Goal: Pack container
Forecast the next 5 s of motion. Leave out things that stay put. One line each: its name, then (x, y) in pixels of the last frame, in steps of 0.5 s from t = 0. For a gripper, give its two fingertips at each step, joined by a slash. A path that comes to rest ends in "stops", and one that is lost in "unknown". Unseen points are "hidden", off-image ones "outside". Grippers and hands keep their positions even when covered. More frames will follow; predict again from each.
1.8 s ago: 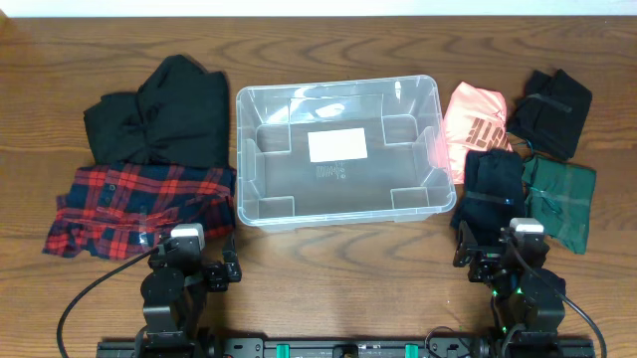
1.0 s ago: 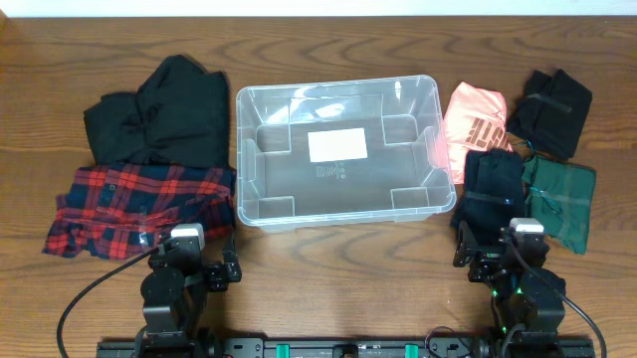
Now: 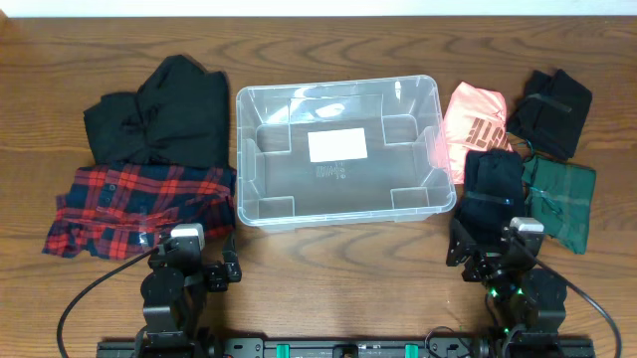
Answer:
green folded garment: (559, 202) (559, 202) (559, 202) (559, 202) (558, 201) (541, 190) (471, 139) (400, 87) (294, 114) (286, 136) (289, 145)
robot's right gripper: (453, 220)/(499, 224) (476, 196)/(524, 206) (511, 131)/(559, 157) (608, 162)/(632, 206) (573, 187)/(598, 223) (564, 206)/(572, 217) (586, 149)/(586, 149) (426, 96)/(426, 96) (303, 115)/(303, 115) (302, 136)/(302, 136) (303, 139)/(313, 146)

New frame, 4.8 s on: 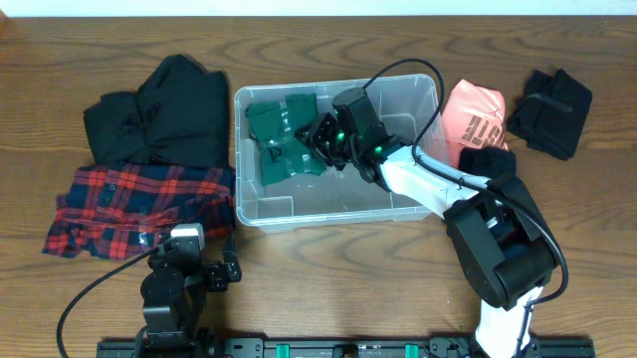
green folded garment: (286, 138) (295, 156) stops
navy folded garment: (483, 202) (483, 202) (483, 202) (483, 202) (481, 176) (479, 151) (419, 136) (350, 146) (329, 156) (340, 161) (340, 161)
robot's right gripper: (297, 133)/(304, 141) (324, 119)/(342, 125) (461, 96)/(487, 116) (517, 164)/(542, 192) (492, 185)/(497, 190) (519, 143)/(520, 144) (388, 110)/(389, 110) (336, 126)/(338, 127) (342, 136)/(347, 138) (376, 127)/(398, 134) (561, 107)/(586, 137)

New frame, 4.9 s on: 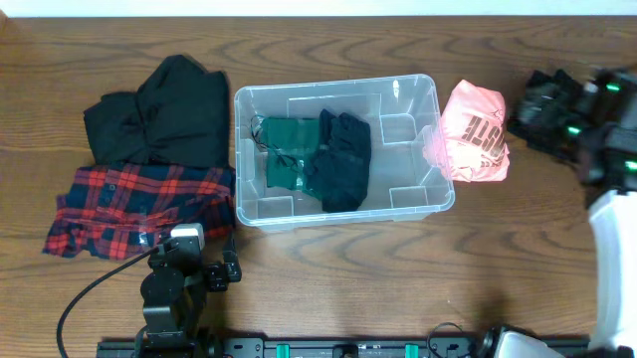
small black folded garment: (550, 113) (550, 113) (549, 115) (547, 116) (540, 120) (455, 111) (389, 119) (374, 143) (383, 148) stops
robot's right gripper: (532, 97)/(557, 122) (581, 132)/(600, 164) (569, 128)/(583, 154) (555, 129)/(561, 139) (560, 134)/(560, 134) (489, 104)/(489, 104) (383, 120)/(383, 120) (395, 148)/(407, 150) (415, 131)/(426, 132) (400, 120)/(420, 123) (513, 96)/(552, 122)

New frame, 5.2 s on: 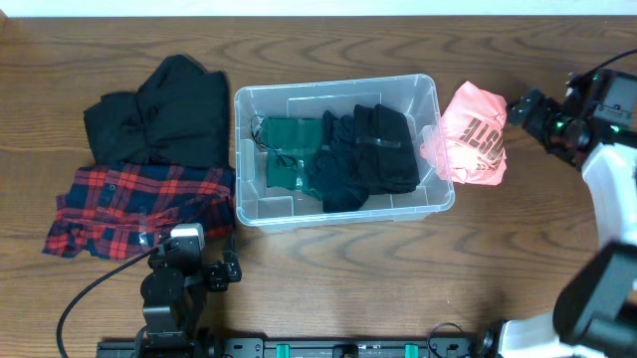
pink printed shirt: (468, 134) (457, 131) (423, 121) (389, 112) (328, 138) (290, 166) (291, 167) (290, 169) stops
robot's right gripper: (507, 107)/(542, 133) (480, 123)/(500, 139) (487, 138)/(490, 140) (451, 93)/(454, 93) (298, 125)/(300, 126) (284, 163)/(297, 165) (311, 129)/(336, 125) (289, 153)/(295, 152) (286, 148)/(308, 143) (518, 93)/(567, 116) (539, 116)/(590, 147)

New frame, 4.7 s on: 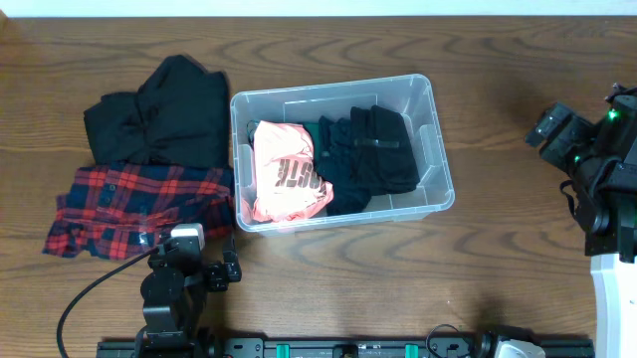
red plaid shirt: (140, 210) (140, 210) (140, 210) (140, 210) (140, 210) (140, 210) (140, 210) (143, 210) (149, 209) (145, 204) (141, 169)
robot's left gripper: (182, 236)/(231, 235) (182, 236)/(231, 235) (182, 236)/(231, 235) (188, 235)/(236, 235) (192, 235)/(240, 234) (139, 190)/(196, 176) (58, 251)/(82, 200) (76, 250)/(83, 206) (95, 241)/(104, 201) (109, 218)/(110, 214) (96, 175)/(98, 171)
robot's right gripper: (546, 114)/(598, 146) (537, 121)/(588, 151) stops

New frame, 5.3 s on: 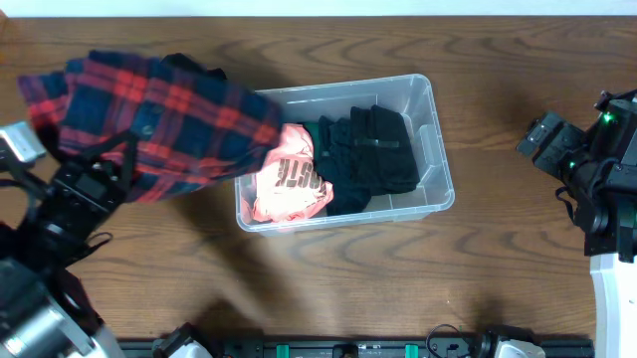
red plaid shirt: (151, 124) (237, 101) (333, 107) (348, 114) (336, 132) (326, 146) stops
robot's left gripper: (129, 139)/(131, 137) (208, 107)/(210, 103) (306, 94)/(309, 90) (338, 99)/(341, 95) (278, 149)/(299, 127) (256, 146)/(283, 133) (259, 147)/(273, 146) (256, 143)/(283, 142) (101, 145)/(151, 114) (75, 198)/(95, 157) (105, 173)/(118, 139)

